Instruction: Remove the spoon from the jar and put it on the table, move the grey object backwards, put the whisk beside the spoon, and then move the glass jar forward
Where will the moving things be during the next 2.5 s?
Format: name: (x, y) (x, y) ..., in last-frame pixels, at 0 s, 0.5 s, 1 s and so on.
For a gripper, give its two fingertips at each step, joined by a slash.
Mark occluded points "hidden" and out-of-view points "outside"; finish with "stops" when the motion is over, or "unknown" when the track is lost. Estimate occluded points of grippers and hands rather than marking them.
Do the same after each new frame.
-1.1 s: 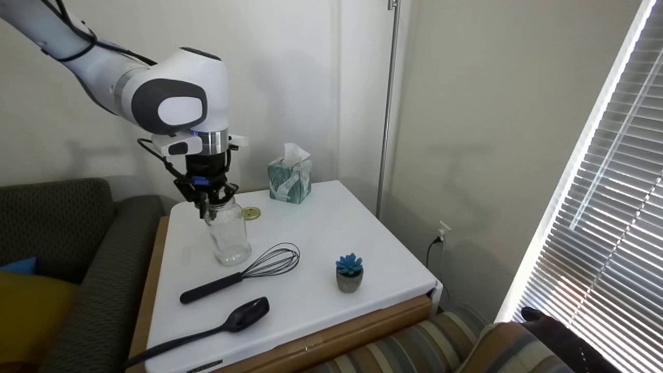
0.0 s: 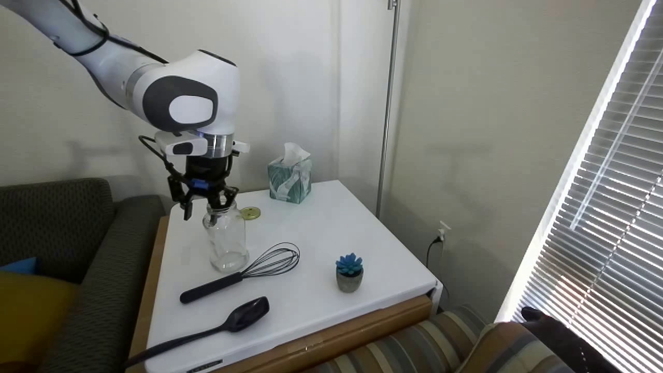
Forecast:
gripper: (189, 218)/(212, 224) (180, 212)/(218, 221) (175, 206)/(215, 214) (183, 184)/(224, 190) (184, 161)/(227, 168) (183, 155)/(228, 164)

